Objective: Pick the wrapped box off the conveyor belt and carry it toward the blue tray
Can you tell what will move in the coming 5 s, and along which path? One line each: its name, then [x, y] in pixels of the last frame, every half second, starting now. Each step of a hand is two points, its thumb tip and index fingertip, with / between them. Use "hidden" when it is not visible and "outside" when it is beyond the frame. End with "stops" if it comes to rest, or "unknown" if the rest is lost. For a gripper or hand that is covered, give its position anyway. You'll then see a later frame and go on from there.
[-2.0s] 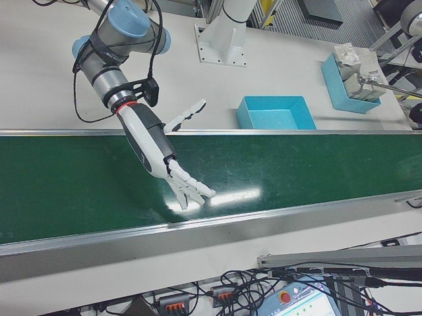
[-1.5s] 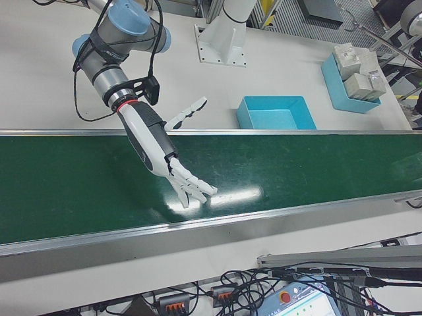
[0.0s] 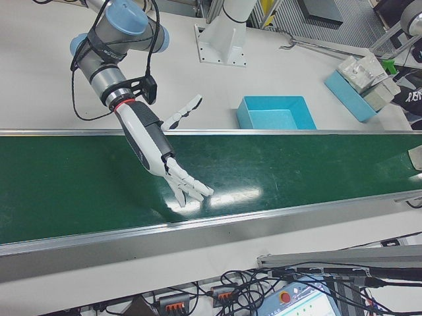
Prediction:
wrapped white box: [418, 157] [415, 157] [413, 156] [410, 155] [407, 155] [405, 154] [402, 154] [397, 153] [391, 154] [384, 154] [377, 154]
blue plastic tray: [353, 93] [362, 92] [371, 90] [380, 88] [379, 79] [377, 74] [378, 75] [374, 77] [367, 77] [360, 78] [355, 78]
metal reacher tool with green handle: [340, 53] [340, 53] [340, 53] [340, 53] [340, 53] [340, 53] [340, 53] [346, 50] [359, 46] [373, 41] [382, 49]
small plastic-wrapped box: [355, 74] [362, 86] [369, 98] [376, 110] [376, 114] [376, 118] [375, 119] [376, 121] [377, 122] stops
small plastic-wrapped box: [379, 95] [389, 102] [399, 109] [409, 117] [409, 119] stops
small plastic-wrapped box: [372, 70] [379, 81] [385, 91] [392, 101] [388, 99] [384, 99] [384, 103] [385, 107] [385, 109] [385, 112] [385, 113]
white five-fingered robot hand: [201, 96]/[213, 192] [202, 96]/[214, 191] [203, 96]/[215, 189] [204, 96]/[216, 187] [203, 95]/[215, 188] [202, 93]/[215, 187] [202, 89]/[215, 184] [204, 89]/[215, 182] [208, 92]/[214, 182] [212, 95]/[214, 182] [215, 96]/[213, 181]
human hand: outside outside outside [411, 67]/[415, 75] [411, 61]/[414, 69] [411, 56]/[414, 64] [411, 57]/[415, 64] [413, 59]/[416, 65] [415, 61]/[416, 68] [418, 64]/[416, 70] [419, 65]/[416, 72]

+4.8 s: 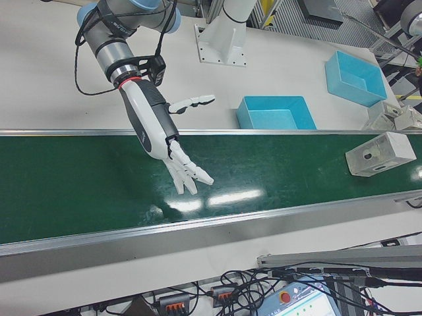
wrapped white box: [380, 154] [372, 154] [364, 154] [356, 155] [347, 155] [338, 156] [330, 156] [319, 157] [309, 157] [299, 157] [289, 156]
blue plastic tray: [355, 78] [355, 78] [339, 76] [315, 75] [291, 77] [274, 77] [266, 76] stops
metal reacher tool with green handle: [381, 38] [382, 67] [374, 74] [359, 76] [341, 77] [324, 78] [313, 77] [320, 70] [327, 64] [332, 60] [332, 60]
white five-fingered robot hand: [214, 97]/[213, 182] [215, 94]/[214, 180] [215, 90]/[215, 179] [216, 87]/[215, 177] [219, 87]/[219, 176] [232, 90]/[234, 175] [263, 100]/[270, 173] [265, 106]/[273, 180] [267, 111]/[275, 187] [269, 117]/[279, 192] [273, 124]/[285, 193]
human hand: [419, 65]/[416, 72] outside outside [418, 72]/[410, 81] [409, 71]/[401, 81] [393, 73]/[385, 83] [382, 79]/[374, 88] outside outside outside outside

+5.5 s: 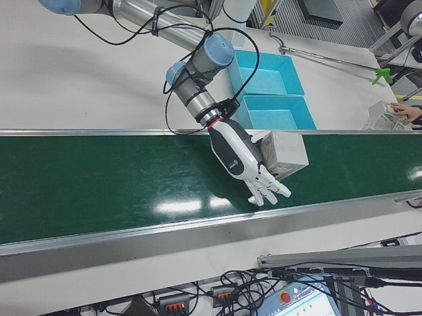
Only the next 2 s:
wrapped white box: [280, 155] [291, 130] [303, 106] [312, 86] [307, 91]
white five-fingered robot hand: [276, 131]/[290, 194] [288, 107]/[297, 167] [301, 83]/[304, 139] [311, 63]/[311, 115] [307, 63]/[317, 117]
human hand: [394, 113]/[390, 104] [401, 117]/[397, 110] [409, 122]/[404, 115] [413, 124]/[408, 119] [397, 116]/[391, 110]

